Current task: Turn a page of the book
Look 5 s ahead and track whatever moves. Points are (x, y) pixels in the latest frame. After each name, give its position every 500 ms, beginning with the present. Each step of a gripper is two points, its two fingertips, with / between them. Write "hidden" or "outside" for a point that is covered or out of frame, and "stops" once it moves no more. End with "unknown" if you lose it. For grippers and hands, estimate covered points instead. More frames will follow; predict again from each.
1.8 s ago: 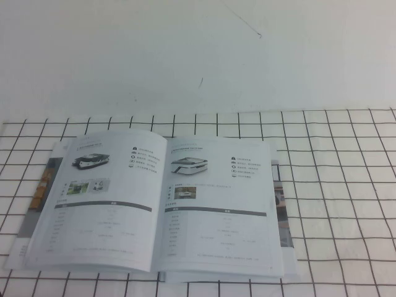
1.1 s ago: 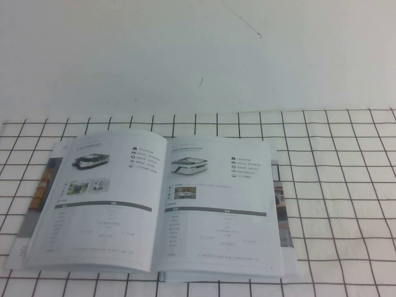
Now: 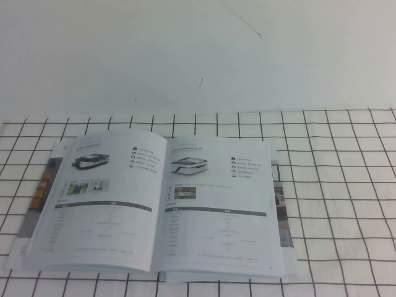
robot's left gripper: outside (57, 162)/(57, 162) (112, 203)/(112, 203) (119, 221)/(119, 221) stops
robot's right gripper: outside (377, 200)/(377, 200) (269, 192)/(270, 192) (259, 195)/(273, 194) (260, 211)/(276, 212) (263, 217)/(279, 218) (256, 214)/(278, 217) (231, 193)/(249, 200) (261, 206)/(283, 206) (251, 212)/(271, 214) (236, 194)/(254, 197)

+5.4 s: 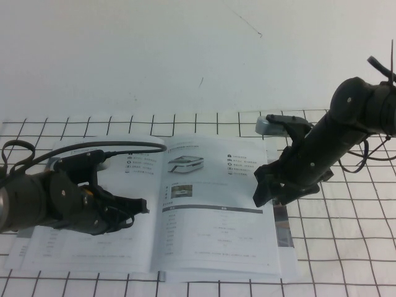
printed book page: (215, 203) (206, 196) (194, 187) (180, 173) (178, 170) (180, 169) (183, 174) (183, 173) (182, 172) (180, 170) (178, 168)
robot's left gripper: (121, 221)/(121, 221) (121, 221)/(121, 221) (121, 222)/(121, 222) (121, 219)/(121, 219) (120, 214)/(121, 214) (122, 194)/(123, 194) (139, 216)/(139, 216) (199, 272)/(199, 272) (230, 266)/(231, 267) (208, 234)/(208, 234) (184, 260)/(184, 260)
robot's right gripper: (262, 202)/(284, 202) (245, 198)/(265, 200) (219, 180)/(236, 187) (203, 141)/(217, 150) (203, 137)/(215, 145) (202, 132)/(215, 140) (201, 128)/(213, 136) (201, 125)/(213, 132) (199, 117)/(210, 127) (193, 113)/(203, 125) (190, 125)/(196, 133)

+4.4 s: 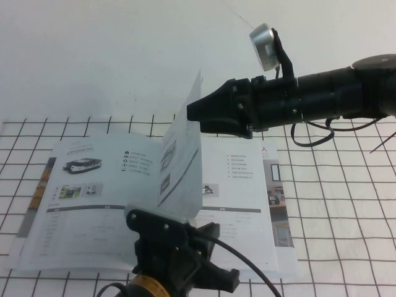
printed book page: (181, 170) (178, 168) (175, 166) (159, 171) (121, 186) (98, 196) (99, 199) stops
robot's left gripper: (218, 238)/(218, 238) (187, 259)/(187, 259) (167, 252)/(167, 252) (156, 241)/(156, 241) (125, 253)/(125, 253) (121, 262)/(121, 262) (127, 272)/(127, 272) (130, 260)/(131, 260) (122, 200)/(122, 200) (116, 187)/(116, 187) (102, 172)/(102, 172)
robot's right gripper: (195, 112)/(206, 123) (190, 121)/(197, 131) (204, 155)/(204, 155) (191, 122)/(191, 122) (212, 162)/(212, 162) (211, 216)/(211, 216) (223, 214)/(223, 214) (254, 177)/(254, 177) (263, 177)/(263, 176) (264, 177)/(264, 177) (261, 172)/(261, 172)

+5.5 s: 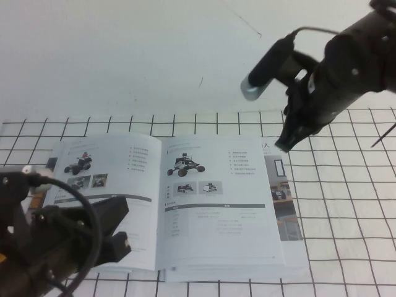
robot's left gripper: (123, 205)/(123, 205) (37, 225)/(37, 225) outside (0, 268)/(0, 268) (12, 242)/(12, 242) (15, 246)/(16, 246) (16, 247)/(16, 247) (18, 249)/(18, 249) (20, 251)/(20, 251) (22, 254)/(22, 254) outside
robot's right gripper: (302, 125)/(302, 125) (375, 122)/(375, 122) outside outside outside outside outside outside outside stops

